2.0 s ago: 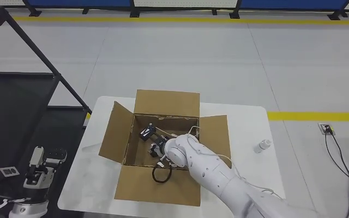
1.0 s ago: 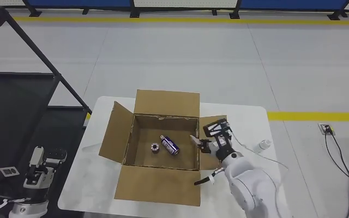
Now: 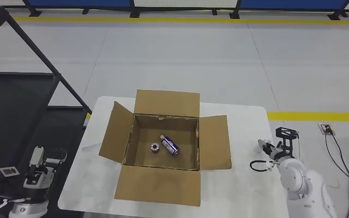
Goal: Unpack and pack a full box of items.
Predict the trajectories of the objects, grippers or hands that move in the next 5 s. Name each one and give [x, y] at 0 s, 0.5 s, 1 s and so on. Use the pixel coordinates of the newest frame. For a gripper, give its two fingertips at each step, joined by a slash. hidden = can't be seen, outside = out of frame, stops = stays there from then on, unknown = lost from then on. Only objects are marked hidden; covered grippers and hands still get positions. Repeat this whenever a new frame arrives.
small white bottle: [262, 146] [263, 138] hidden hidden hidden [179, 139] [179, 139] [179, 139] [179, 139] [179, 139] hidden
robot's left gripper: [60, 150]/[38, 148] [60, 150]/[38, 148] [60, 150]/[38, 148] [60, 150]/[38, 148] [60, 150]/[38, 148] [60, 150]/[38, 148] [85, 150]/[77, 151] [110, 150]/[112, 154] [125, 151]/[133, 153] [129, 152]/[139, 155] [135, 154]/[146, 156]
robot's right gripper: [256, 140]/[279, 145] [262, 134]/[268, 135] [212, 130]/[219, 126] [173, 133]/[178, 129] [171, 137]/[179, 130] [166, 140]/[183, 127] [182, 150]/[210, 127] [230, 153]/[249, 142] [224, 151]/[232, 141] [217, 145]/[220, 139] [197, 147]/[196, 141]

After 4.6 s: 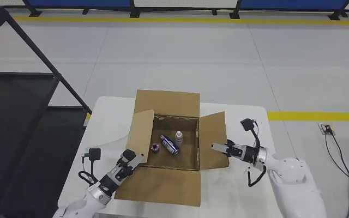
robot's left gripper: [131, 152]/[142, 155] [136, 154]/[146, 156] [136, 155]/[147, 156] [129, 151]/[137, 153] [102, 159]/[104, 161] [117, 190]/[126, 197] [135, 194]/[140, 208] [138, 181]/[136, 193] [137, 165]/[139, 170] [139, 155]/[146, 153] [140, 151]/[151, 144]
robot's right gripper: [212, 147]/[214, 140] [192, 146]/[192, 141] [178, 152]/[184, 140] [182, 148]/[186, 135] [191, 134]/[195, 126] [201, 104]/[212, 104] [196, 103]/[209, 107] [192, 97]/[200, 105] [200, 94]/[200, 100] [190, 100]/[194, 105] [180, 106]/[188, 117]

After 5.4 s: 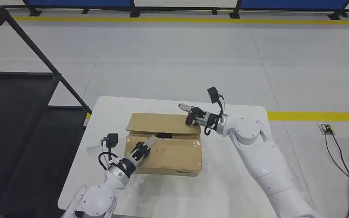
clear tape strip: [108, 145] [108, 145] [108, 145] [107, 144] [103, 142] [98, 139] [93, 136] [94, 126] [99, 118] [114, 117] [134, 118]
robot's left gripper: [144, 147]/[155, 136] [146, 144]/[159, 133] [131, 136]/[135, 124] [103, 139]/[101, 128] [109, 156]/[105, 138] [118, 151]/[108, 130] [105, 137]/[86, 119] [100, 126]/[81, 110] [111, 122]/[99, 107] [124, 124]/[120, 111] [133, 126]/[137, 115]
robot's right gripper: [179, 105]/[187, 118] [179, 118]/[186, 132] [182, 123]/[187, 135] [182, 123]/[188, 135] [182, 123]/[188, 135] [182, 123]/[188, 135] [182, 123]/[188, 135] [182, 123]/[188, 135] [182, 123]/[188, 135] [182, 123]/[188, 135] [186, 127]/[189, 138]

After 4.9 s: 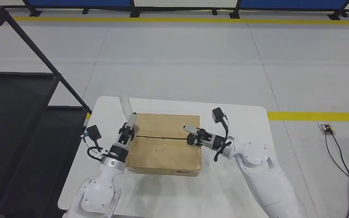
clear tape strip: [129, 118] [154, 119] [160, 133] [161, 138] [161, 136] stops
robot's left gripper: [132, 125]/[134, 114] [140, 126]/[147, 116] [151, 128]/[162, 118] [119, 118]/[109, 105] [101, 128]/[86, 114] [108, 132]/[100, 118] [126, 132]/[126, 119] [119, 135]/[115, 121] [118, 138]/[113, 124] [115, 139]/[109, 127] [115, 140]/[108, 128]
robot's right gripper: [185, 126]/[189, 137] [193, 127]/[193, 138] [203, 130]/[201, 140] [197, 120]/[199, 127] [194, 111]/[204, 119] [192, 123]/[206, 123] [183, 138]/[201, 125] [169, 152]/[195, 129] [165, 149]/[193, 126] [170, 139]/[189, 124] [170, 141]/[191, 126]

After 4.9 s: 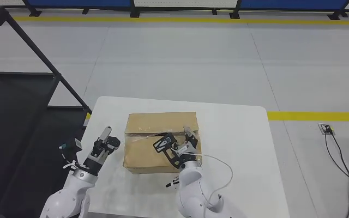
robot's left gripper: [115, 139]/[108, 127] [114, 140]/[107, 128] [113, 140]/[106, 128] [112, 139]/[104, 128] [112, 140]/[104, 128] [111, 139]/[102, 127] [110, 138]/[102, 126] [114, 138]/[106, 127] [128, 136]/[126, 125] [136, 134]/[136, 123] [138, 131]/[138, 120]
robot's right gripper: [171, 139]/[189, 126] [168, 141]/[189, 126] [174, 137]/[192, 126] [175, 134]/[190, 125] [178, 129]/[183, 125] [174, 131]/[190, 120] [178, 127]/[191, 118] [174, 129]/[174, 128] [171, 133]/[172, 133] [170, 136]/[170, 135] [173, 133]/[174, 133]

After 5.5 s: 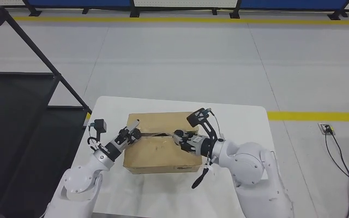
robot's right gripper: [172, 136]/[172, 136] [171, 143]/[171, 143] [174, 135]/[175, 135] [179, 134]/[179, 134] [180, 137]/[180, 137] [182, 130]/[182, 130] [184, 132]/[184, 132] [185, 133]/[185, 133] [185, 135]/[185, 135] [179, 141]/[179, 141] [179, 142]/[179, 142]

